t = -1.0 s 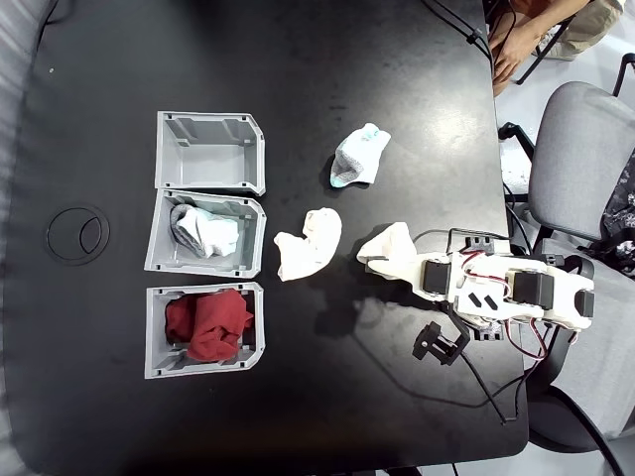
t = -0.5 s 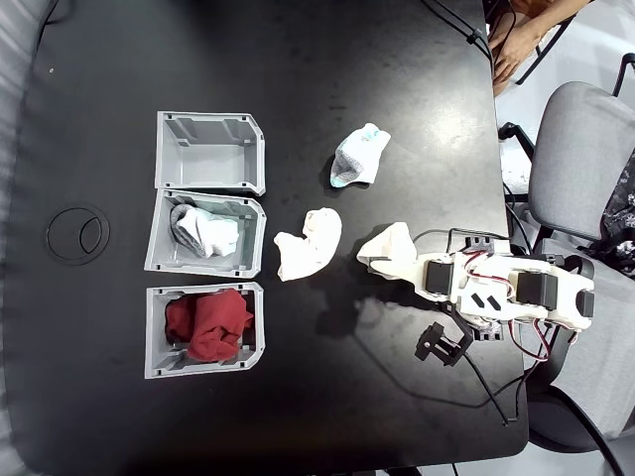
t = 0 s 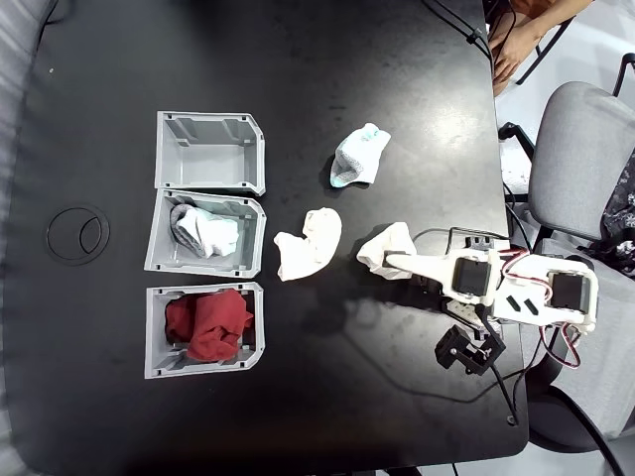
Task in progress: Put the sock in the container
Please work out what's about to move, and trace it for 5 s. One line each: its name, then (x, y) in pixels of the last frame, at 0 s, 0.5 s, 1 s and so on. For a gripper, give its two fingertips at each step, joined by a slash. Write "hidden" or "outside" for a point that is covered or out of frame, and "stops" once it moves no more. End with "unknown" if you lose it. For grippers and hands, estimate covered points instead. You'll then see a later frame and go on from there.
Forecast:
light blue and gray sock: (359, 157) (359, 157) (359, 157) (359, 157) (360, 159) (340, 169) (292, 186) (209, 217) (203, 232) (203, 237) (203, 239)
gripper: (396, 260)/(396, 260) (384, 189)/(384, 189) (385, 148)/(385, 148) (352, 123)/(370, 131) (341, 145)/(357, 150) (333, 143)/(335, 143) (265, 183)/(268, 182) (173, 216)/(176, 215) (168, 248)/(170, 247) (177, 255)/(198, 243) (193, 238)/(228, 218)

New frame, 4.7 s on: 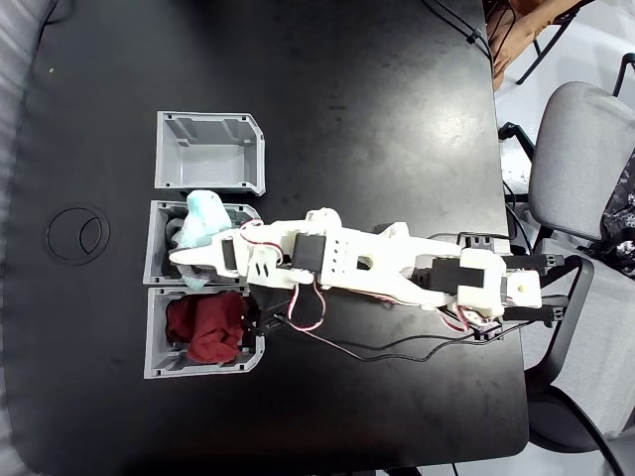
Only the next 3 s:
gripper: (186, 248)/(216, 232) (231, 240)/(265, 218) (300, 252)/(314, 242) (464, 284)/(464, 284) (452, 284)/(452, 284) (382, 281)/(382, 281) (369, 280)/(369, 280)

